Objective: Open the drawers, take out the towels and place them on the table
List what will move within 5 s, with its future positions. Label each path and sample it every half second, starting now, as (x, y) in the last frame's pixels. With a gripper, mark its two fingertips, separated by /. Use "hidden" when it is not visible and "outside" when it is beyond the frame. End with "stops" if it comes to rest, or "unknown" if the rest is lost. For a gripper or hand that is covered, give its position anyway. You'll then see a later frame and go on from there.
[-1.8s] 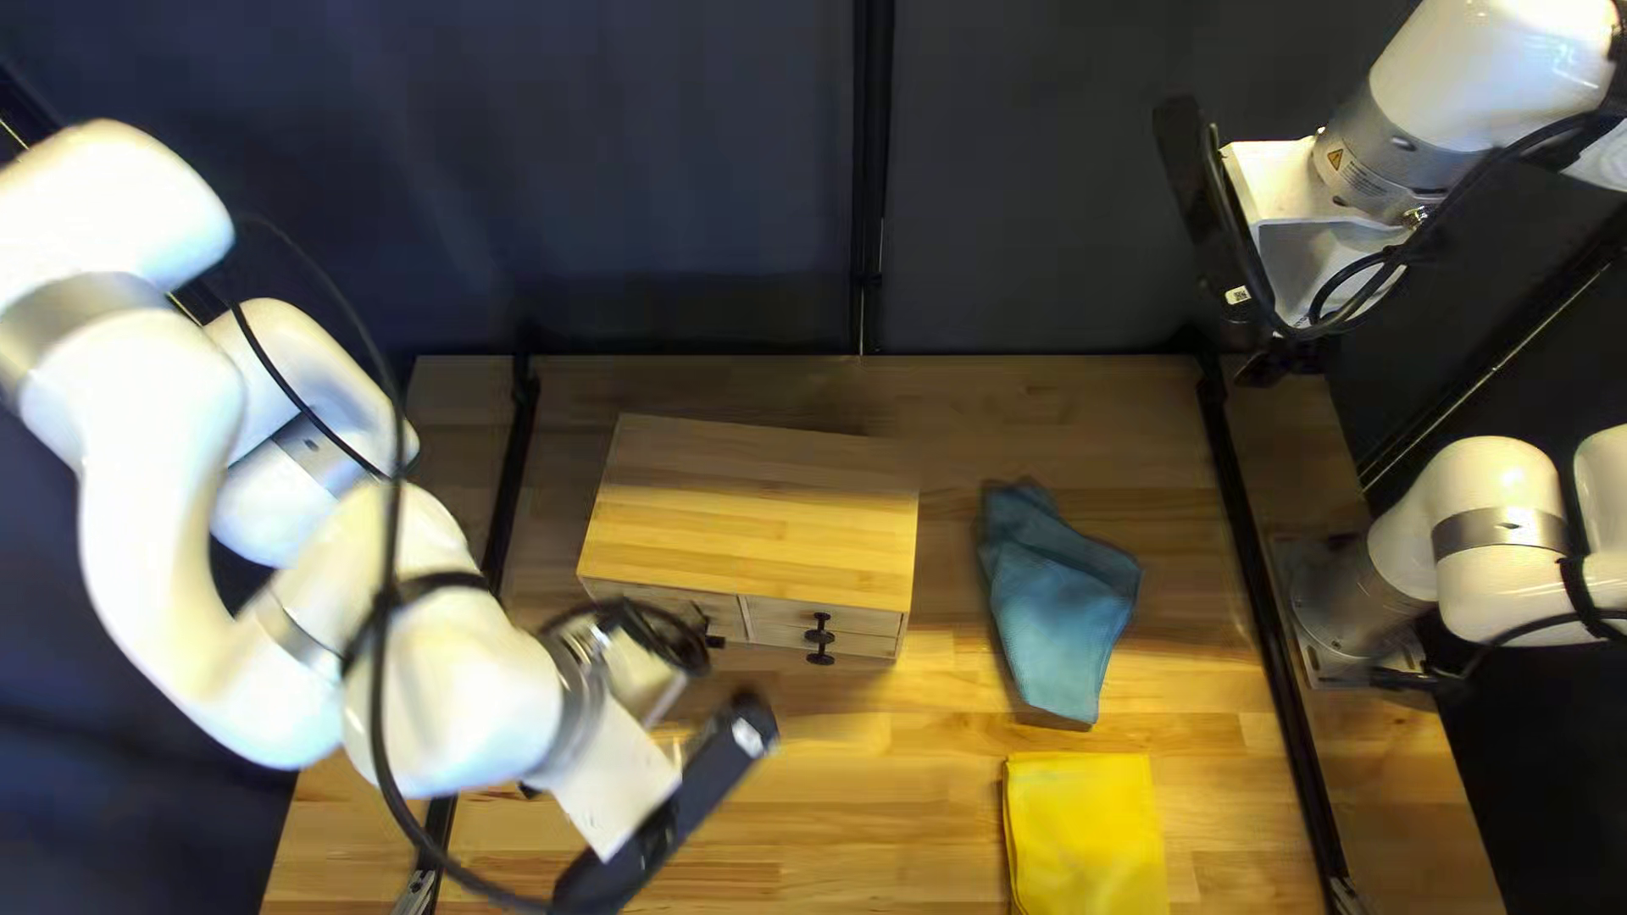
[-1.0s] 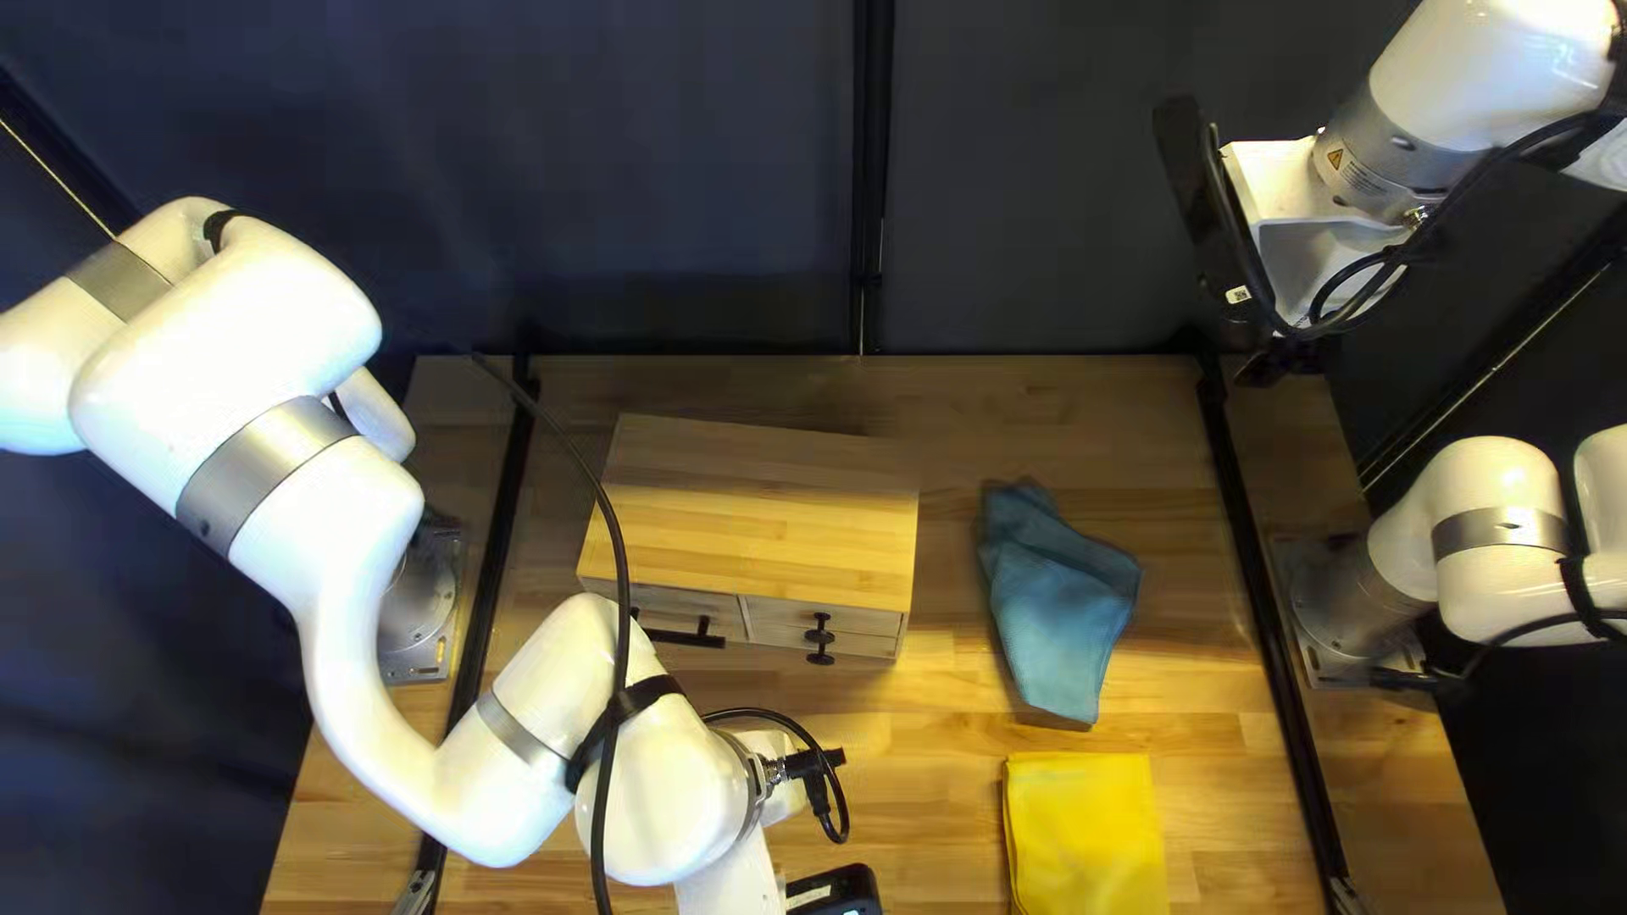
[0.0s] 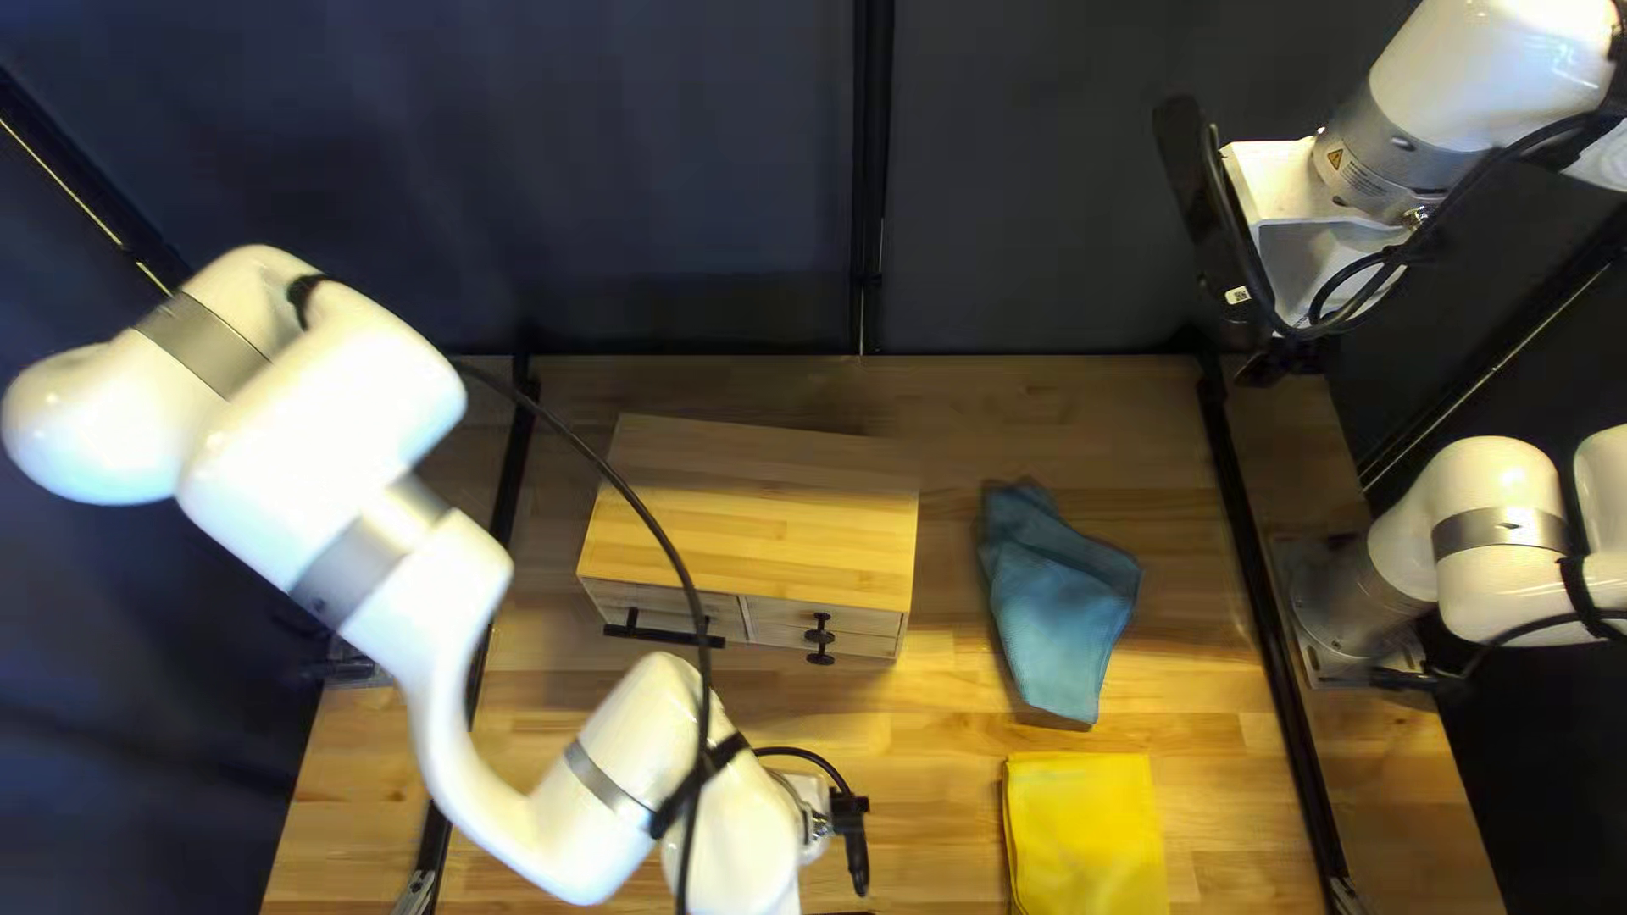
left gripper: (747, 808)/(854, 796) (754, 794)/(862, 790) (760, 780)/(869, 785) (769, 750)/(877, 762) (774, 721)/(881, 736) (775, 698)/(882, 715) (773, 686)/(879, 704) (768, 678)/(873, 696) (763, 670)/(868, 688) (759, 684)/(863, 704) (758, 695)/(862, 715)

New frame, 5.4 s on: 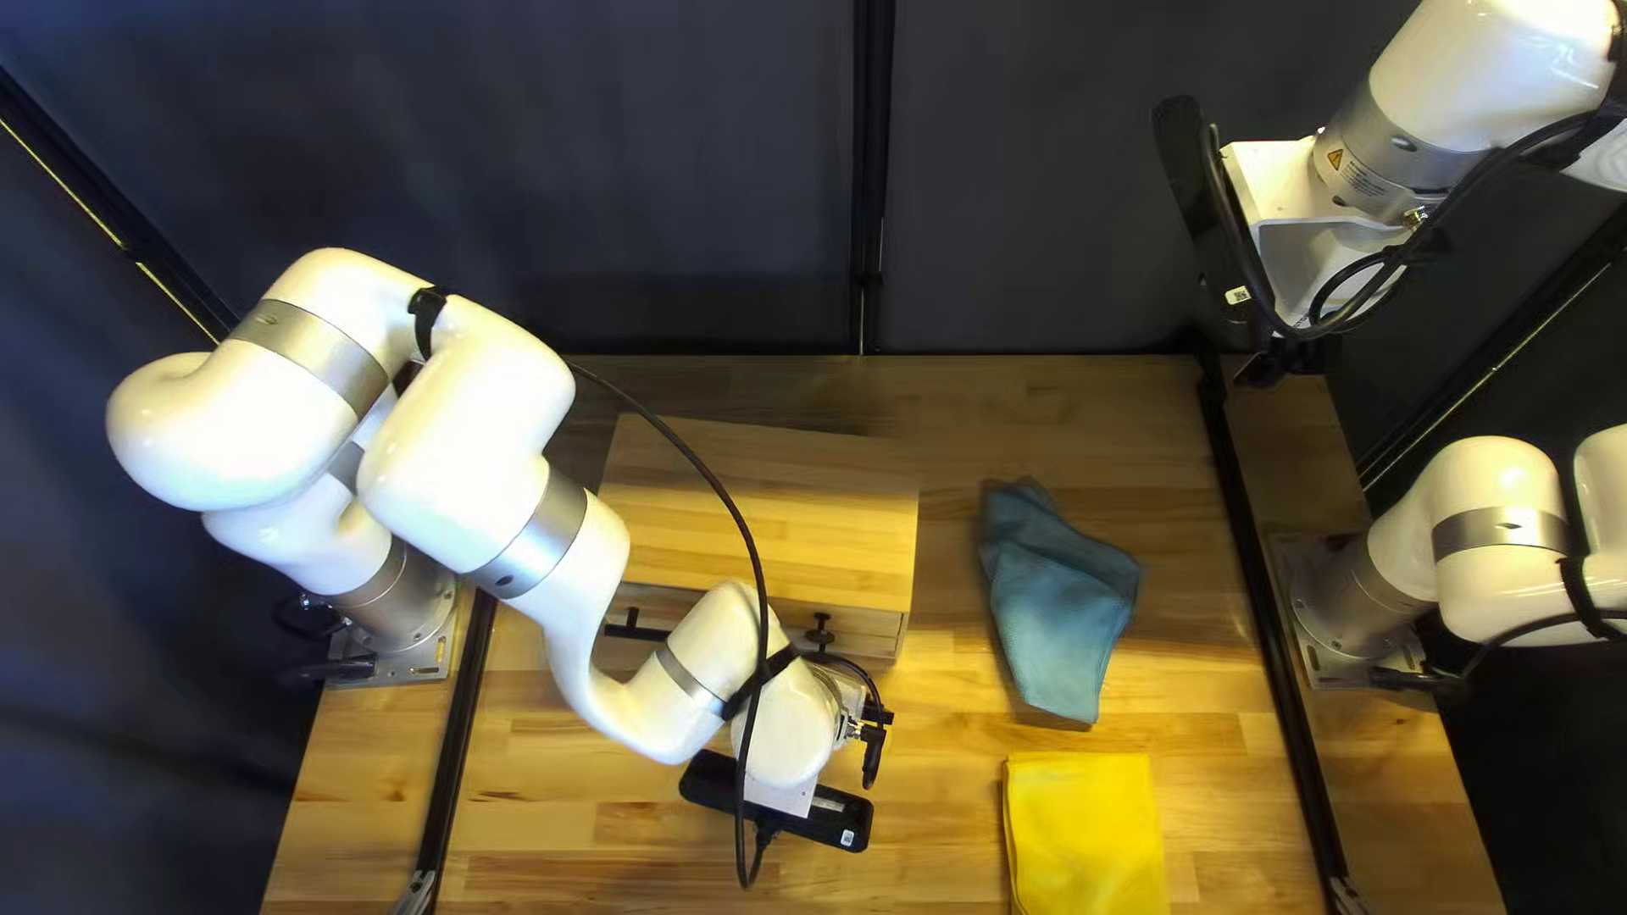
left gripper: (765, 681)/(872, 702) (764, 678)/(870, 699) (763, 674)/(867, 697) (757, 703)/(861, 728) (770, 678)/(877, 701) (775, 674)/(877, 696) (805, 683)/(836, 690) (812, 704)/(827, 707) (792, 703)/(861, 715) (776, 686)/(882, 703) (775, 681)/(882, 699)

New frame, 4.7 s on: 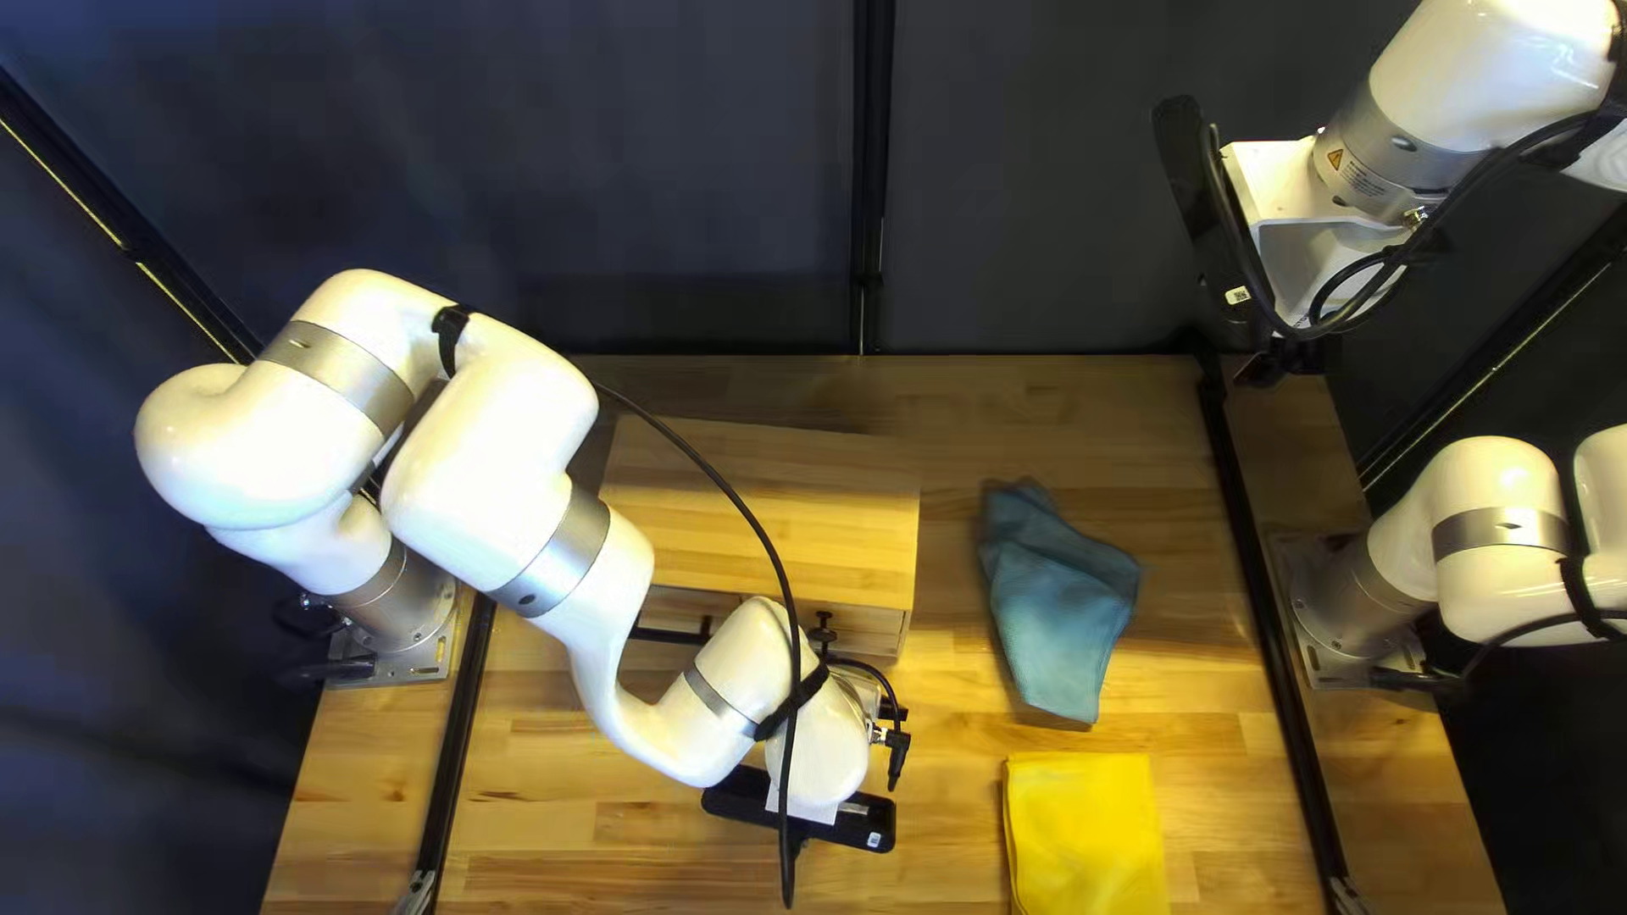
left gripper: (775, 681)/(882, 699) (775, 681)/(882, 699) (773, 679)/(880, 696) (806, 674)/(836, 680) (803, 698)/(826, 702) (793, 714)/(830, 720) (765, 704)/(872, 722) stops

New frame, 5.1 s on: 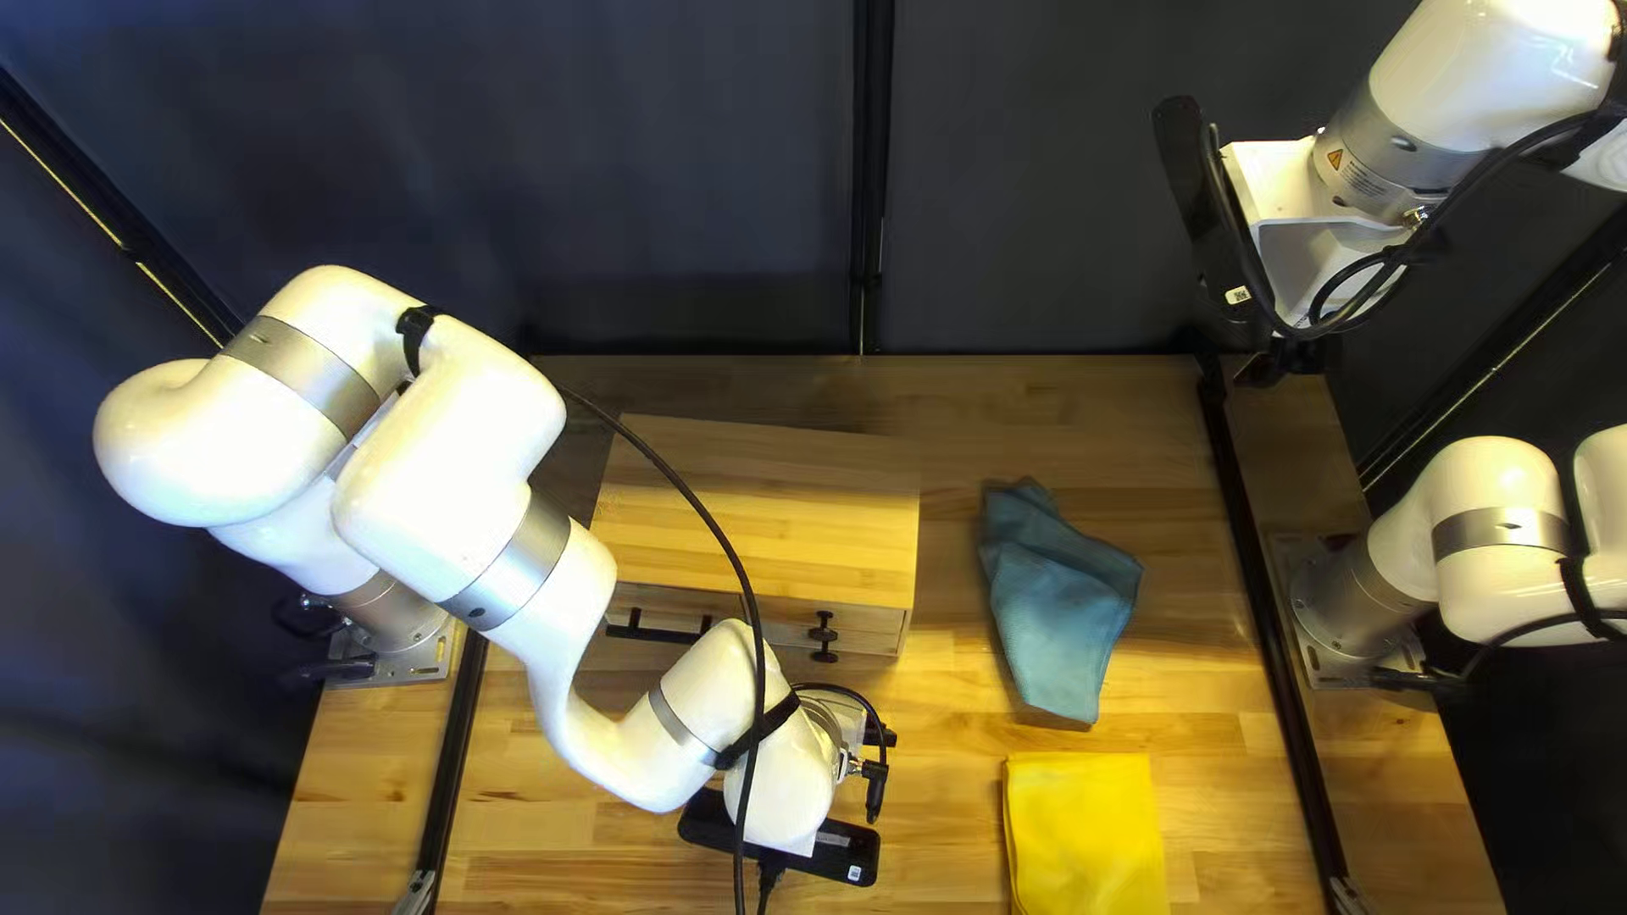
left gripper: (765, 704)/(872, 722) (768, 704)/(875, 722) (768, 709)/(875, 724) (776, 683)/(875, 699) (780, 672)/(875, 687) (781, 661)/(872, 675) (777, 649)/(866, 662) (770, 638)/(859, 651) (771, 643)/(860, 655) (773, 645)/(862, 656) (797, 643)/(835, 648)

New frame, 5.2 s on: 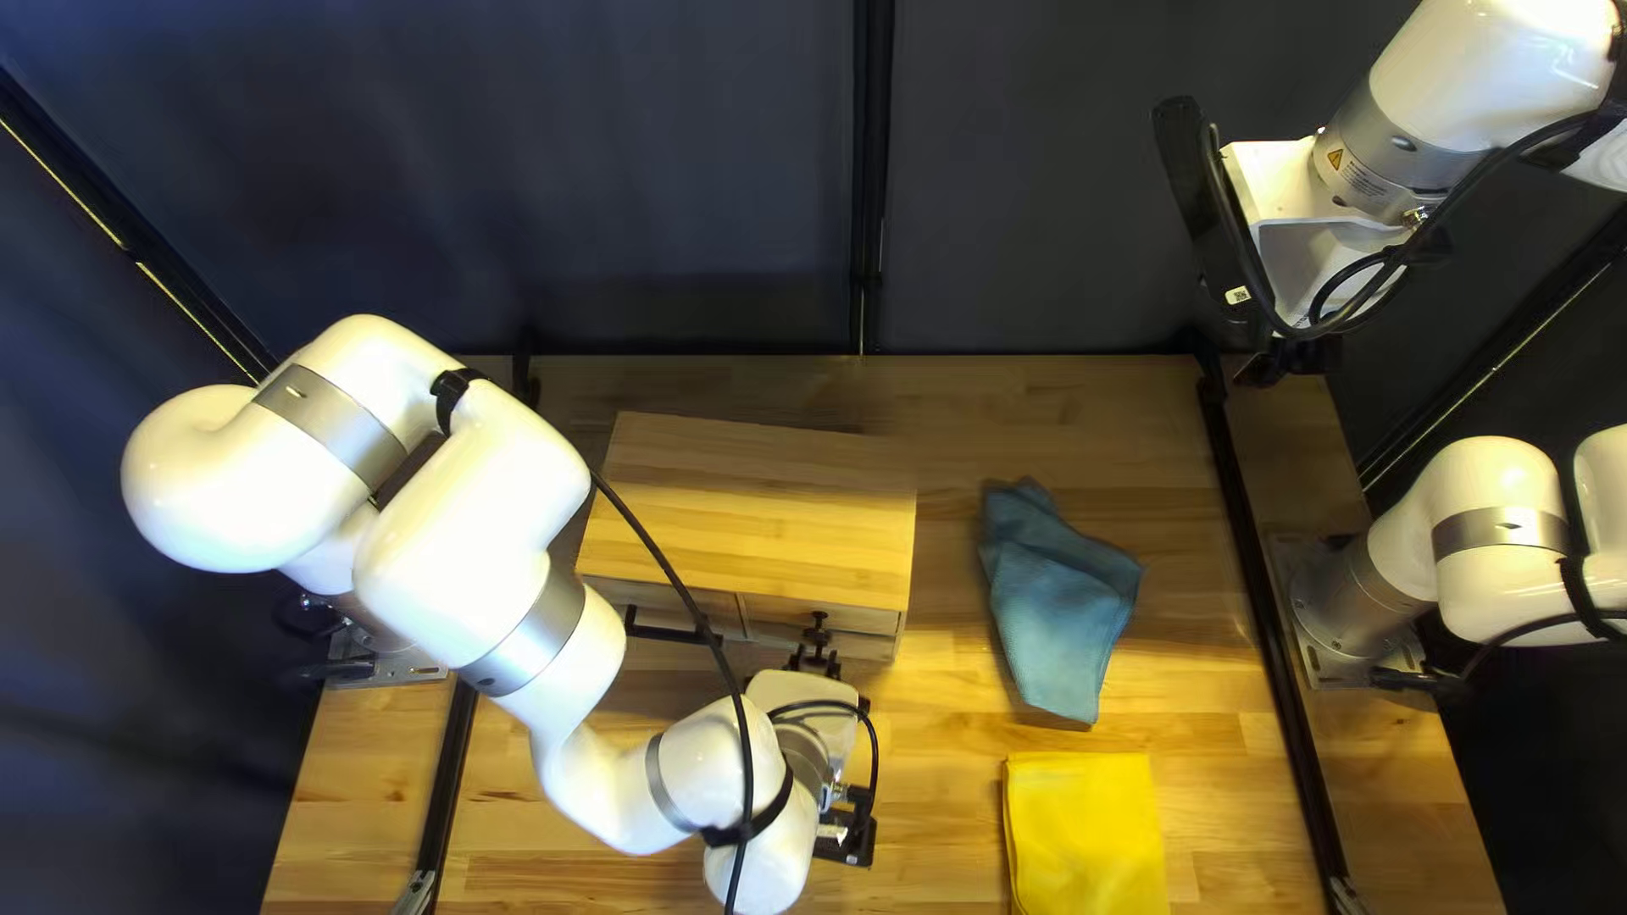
left gripper: (808, 643)/(824, 646) (793, 696)/(806, 699) (782, 679)/(828, 689) (772, 658)/(861, 676) (783, 655)/(863, 671) (810, 658)/(843, 664) (814, 680)/(828, 683) (797, 700)/(826, 707) (769, 690)/(862, 708) (763, 700)/(864, 714) (774, 694)/(878, 707)

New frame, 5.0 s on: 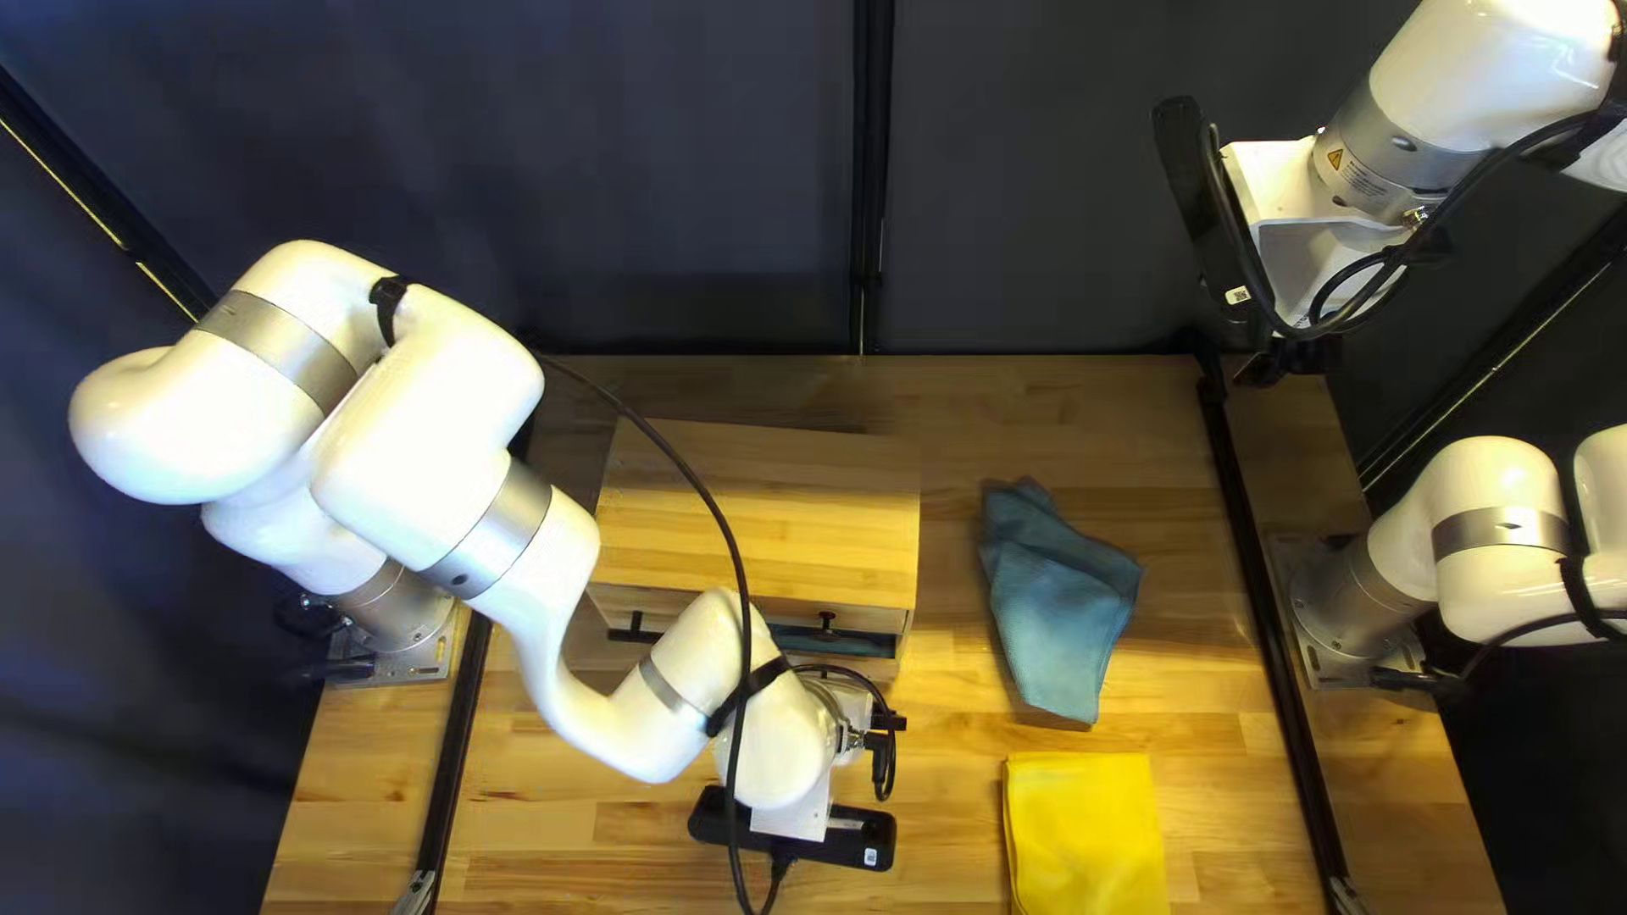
small wooden drawer with black knob: (829, 615) (829, 615) (829, 615) (829, 615) (829, 615) (828, 625) (825, 666) (823, 687) stops
folded teal towel: (831, 605) (831, 605) (831, 605) (831, 605) (831, 605) (831, 616) (828, 658) (825, 679) stops
left gripper: (775, 694)/(880, 707) (778, 683)/(880, 694) (780, 673)/(880, 681) (781, 664)/(880, 672) (788, 669)/(875, 676) (813, 687)/(835, 689) (810, 739)/(828, 741) (807, 764)/(825, 767) (797, 773)/(840, 778) (776, 768)/(881, 778) (773, 757)/(880, 768)

